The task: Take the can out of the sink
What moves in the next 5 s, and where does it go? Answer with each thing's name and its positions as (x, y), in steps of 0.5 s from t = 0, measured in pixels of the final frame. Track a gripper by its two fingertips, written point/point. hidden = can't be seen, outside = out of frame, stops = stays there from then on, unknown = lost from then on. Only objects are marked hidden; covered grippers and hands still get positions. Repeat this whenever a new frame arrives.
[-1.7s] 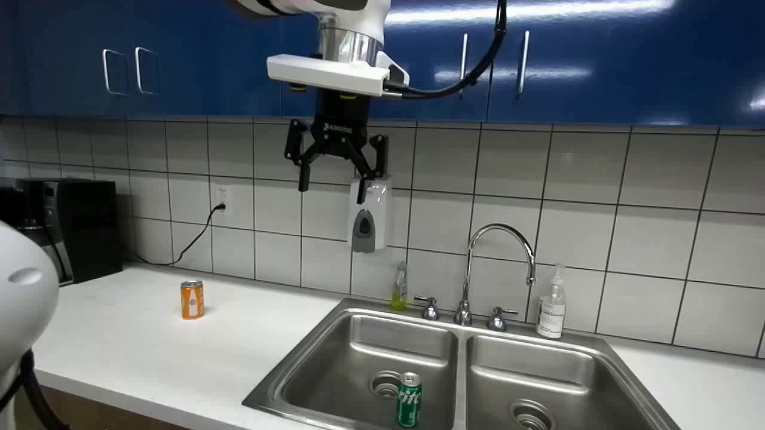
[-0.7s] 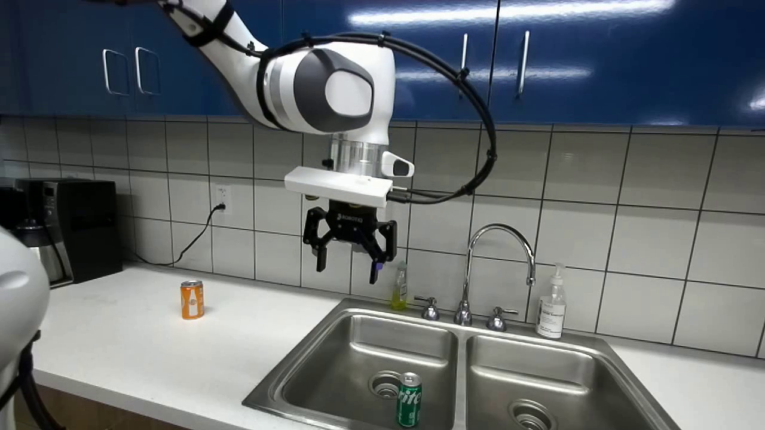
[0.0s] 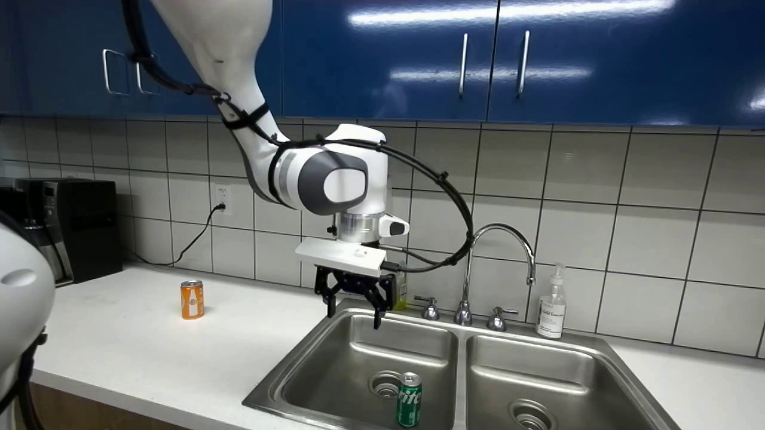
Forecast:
gripper: (376, 326)/(333, 317) (382, 351)/(343, 342) (401, 371)/(363, 363) (416, 375)/(379, 369) (423, 379)/(387, 373) (426, 387)/(390, 381) (426, 393)/(391, 387) (426, 395)/(391, 389) (427, 394)/(392, 389) (422, 397)/(398, 393) (421, 395)/(398, 392)

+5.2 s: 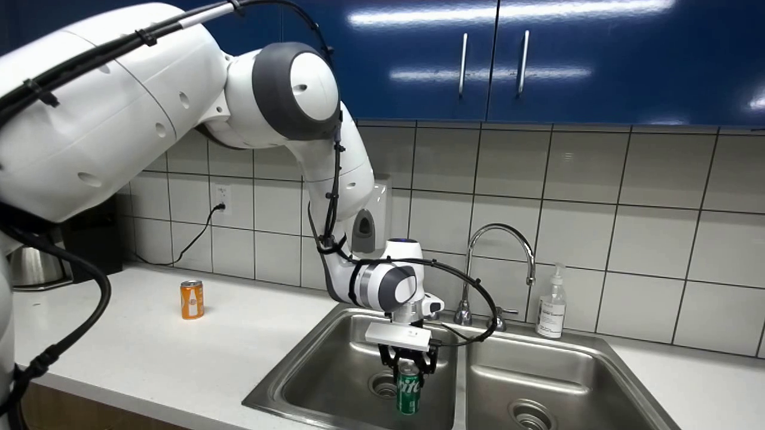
green soda can: (408, 387) (393, 364) (361, 340) (320, 322) (267, 319) (230, 318) (215, 321) (220, 328) (224, 335) (227, 339) (229, 341)
gripper: (421, 387)/(398, 383) (414, 363)/(389, 360) (386, 333)/(360, 331) (338, 318)/(310, 316) (279, 313)/(249, 311) (236, 310)/(206, 308) (230, 316)/(201, 315) (234, 321)/(205, 322) (239, 328)/(211, 331) (243, 332)/(214, 337) (246, 334)/(216, 339)

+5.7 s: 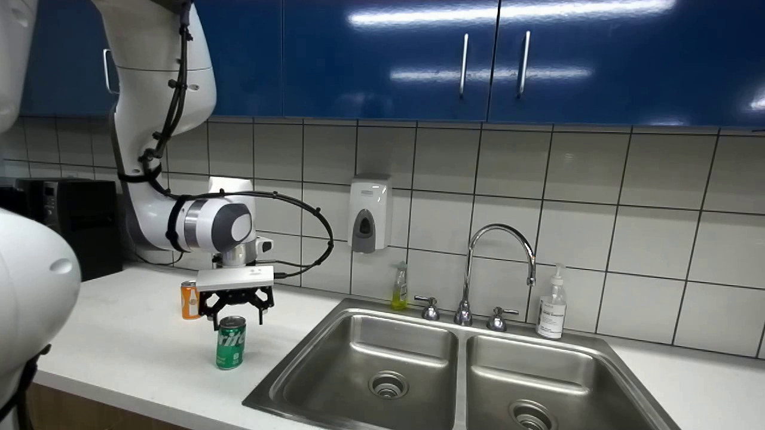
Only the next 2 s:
gripper: (258, 322)/(218, 329) (268, 298)/(228, 305) (277, 288)/(236, 293) (290, 285)/(244, 285) (296, 282)/(245, 278)

